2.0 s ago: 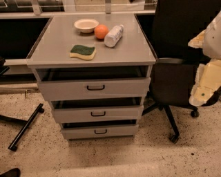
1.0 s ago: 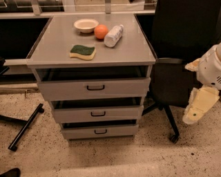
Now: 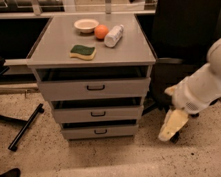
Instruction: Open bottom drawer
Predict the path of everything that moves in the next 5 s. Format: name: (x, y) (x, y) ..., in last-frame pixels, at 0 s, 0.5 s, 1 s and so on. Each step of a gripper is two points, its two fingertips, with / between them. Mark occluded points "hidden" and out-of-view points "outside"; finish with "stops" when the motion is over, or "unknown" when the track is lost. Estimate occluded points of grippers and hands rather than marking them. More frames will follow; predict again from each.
robot gripper with cream fingers: (165, 91)/(162, 139) (154, 105)/(150, 149) (144, 118)/(139, 158) (140, 121)/(135, 160) (131, 129)/(125, 166) (124, 138)/(117, 172) (122, 140)/(114, 174) (120, 136)/(111, 167) (118, 132)/(108, 159) (118, 134)/(108, 160) (117, 132)/(107, 157)

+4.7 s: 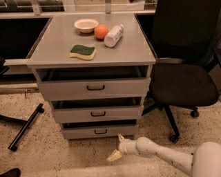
robot gripper with cream fingers: (118, 134)/(108, 160) (116, 130)/(106, 155) (115, 128)/(105, 151) (115, 127)/(106, 150) (117, 126)/(106, 150) (118, 123)/(107, 148) (114, 121)/(104, 145) (111, 119)/(103, 141) (111, 118)/(103, 140) (113, 119)/(106, 141) (118, 122)/(110, 145)

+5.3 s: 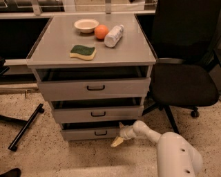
gray drawer with black handle: (99, 125) (99, 126) (99, 127) (99, 131) (99, 131) (99, 133) stops
robot gripper with cream fingers: (119, 122)/(112, 146) (119, 124)/(111, 148) (118, 125)/(112, 150) (116, 130)/(111, 154) (116, 131)/(111, 156) (116, 136)/(112, 159) (119, 143)/(115, 165) (118, 140)/(113, 163) (115, 133)/(110, 158) (114, 132)/(110, 155) (114, 134)/(111, 156)

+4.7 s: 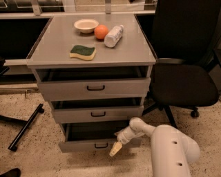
gray drawer with black handle: (99, 134) (99, 134) (99, 134) (99, 135) (99, 135) (99, 135) (99, 135) (100, 137) (100, 139) (100, 140) (100, 142)
robot gripper with cream fingers: (114, 134)/(111, 155) (114, 135)/(111, 156) (118, 136)/(114, 157) (119, 138)/(114, 161) (117, 137)/(112, 160) (113, 135)/(110, 158) (112, 136)/(110, 157) (114, 139)/(112, 161) (116, 142)/(113, 164) (115, 144)/(112, 166) (116, 147)/(113, 168)

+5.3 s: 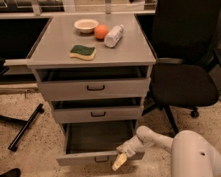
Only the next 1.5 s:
robot gripper with cream fingers: (117, 148)/(114, 169) (116, 150)/(114, 171) (116, 151)/(113, 173) (116, 156)/(115, 176)

